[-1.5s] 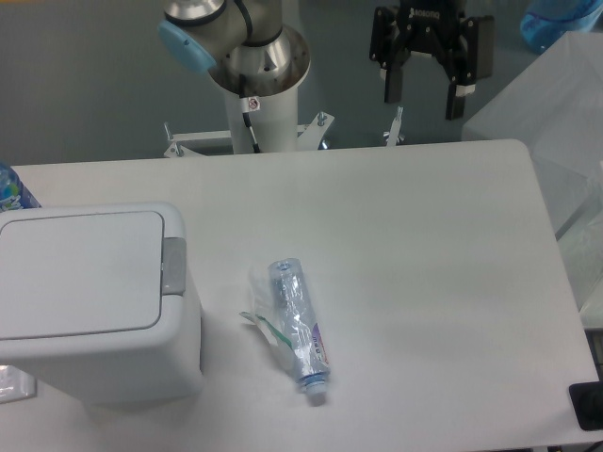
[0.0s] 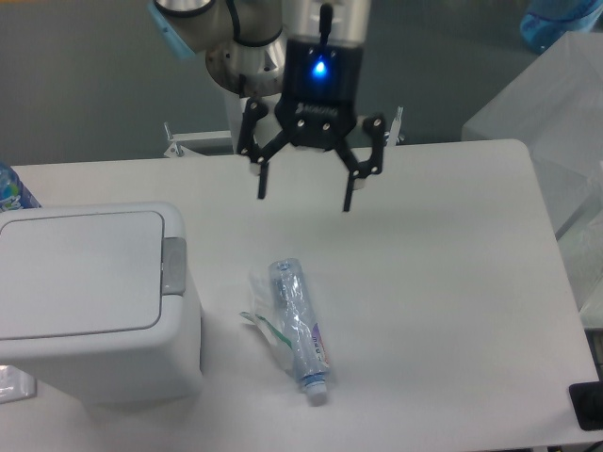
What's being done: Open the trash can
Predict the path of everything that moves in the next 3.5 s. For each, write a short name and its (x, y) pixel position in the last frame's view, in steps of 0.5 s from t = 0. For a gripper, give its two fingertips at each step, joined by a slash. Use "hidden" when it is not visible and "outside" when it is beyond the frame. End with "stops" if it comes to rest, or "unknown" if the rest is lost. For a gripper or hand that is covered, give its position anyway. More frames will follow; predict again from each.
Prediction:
white trash can lid: (77, 273) (77, 273) (77, 273) (77, 273) (77, 273) (65, 272) (36, 270) (8, 269)
black two-finger gripper: (261, 198)/(346, 210) (215, 230)/(297, 244) (188, 251)/(267, 265) (184, 257)/(262, 271) (179, 262)/(256, 277) (177, 265)/(254, 281) stops

